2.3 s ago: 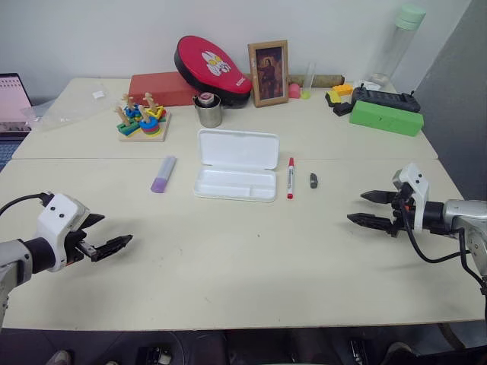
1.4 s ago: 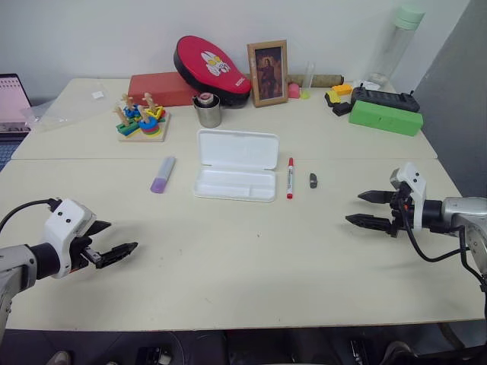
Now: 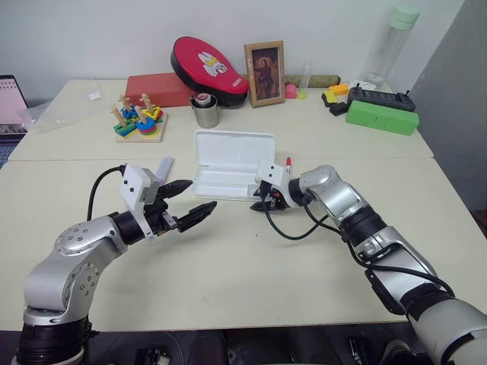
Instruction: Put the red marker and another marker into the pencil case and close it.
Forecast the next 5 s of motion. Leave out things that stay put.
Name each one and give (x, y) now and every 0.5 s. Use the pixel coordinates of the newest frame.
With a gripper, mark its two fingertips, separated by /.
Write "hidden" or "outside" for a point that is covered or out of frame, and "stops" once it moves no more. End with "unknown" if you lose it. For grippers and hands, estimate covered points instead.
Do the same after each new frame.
white plastic pencil case: (236, 166) (229, 184) (221, 202) stops
red and white marker: (289, 178) (289, 178) (289, 178) (289, 178) (289, 178) (285, 177) (288, 161) (245, 161) (218, 196) (222, 214) (223, 211)
left gripper: (193, 182)/(217, 202) (187, 185)/(211, 207) (194, 189)/(216, 213) (210, 181)/(232, 207) (224, 174)/(246, 202) (226, 171)/(248, 198) (226, 167)/(249, 193) (187, 189)/(212, 212) (155, 206)/(182, 226) (138, 193)/(168, 206) (124, 177)/(156, 180)
right gripper: (253, 195)/(250, 208) (248, 216)/(246, 222) (255, 222)/(249, 230) (279, 194)/(264, 207) (298, 171)/(275, 189) (290, 184)/(275, 191) (296, 173)/(286, 176) (267, 168)/(260, 176) (242, 195)/(238, 206) (234, 178)/(226, 200) (225, 129)/(212, 167)

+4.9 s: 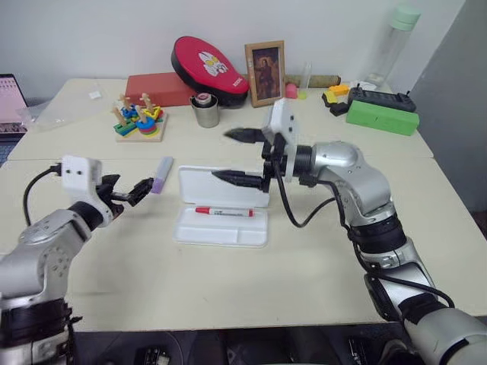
purple highlighter: (162, 175) (161, 175) (157, 174) (181, 182) (202, 210) (205, 228) (204, 231) stops
small dark gray eraser: (310, 180) (310, 180) (310, 180) (310, 180) (310, 180) (310, 180) (310, 180) (310, 180) (310, 180) (288, 197) (265, 213)
left gripper: (120, 176)/(153, 179) (135, 181)/(162, 184) (143, 184)/(160, 187) (162, 187)/(173, 198) (183, 207)/(187, 223) (188, 220)/(187, 235) (204, 201)/(206, 226) (229, 169)/(238, 205) (235, 147)/(261, 171) (219, 170)/(242, 196) (202, 192)/(223, 221)
right gripper: (224, 134)/(212, 173) (229, 116)/(212, 154) (231, 113)/(212, 151) (252, 146)/(243, 188) (261, 169)/(257, 212) (263, 176)/(257, 217) (275, 171)/(264, 205) (295, 166)/(276, 187) (314, 179)/(301, 181) (289, 194)/(278, 199) (263, 210)/(256, 216)

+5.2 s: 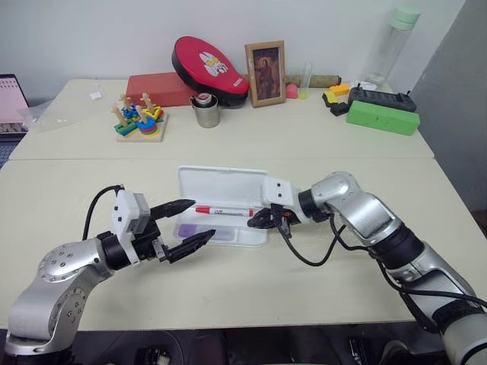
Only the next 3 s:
white plastic pencil case: (221, 206) (221, 206) (221, 206) (221, 206) (221, 206) (217, 222) (218, 226)
small dark gray eraser: (256, 220) (253, 227) (253, 236) (253, 237) (253, 237) hidden hidden
left gripper: (196, 202)/(215, 230) (189, 196)/(210, 226) (190, 195)/(212, 224) (165, 172)/(192, 194) (151, 161)/(180, 180) (153, 181)/(178, 205) (140, 175)/(168, 193)
right gripper: (253, 216)/(247, 224) (250, 223)/(245, 230) (247, 221)/(247, 239) (226, 152)/(221, 177) (234, 154)/(230, 162) (239, 212)/(237, 217) (243, 203)/(242, 210)

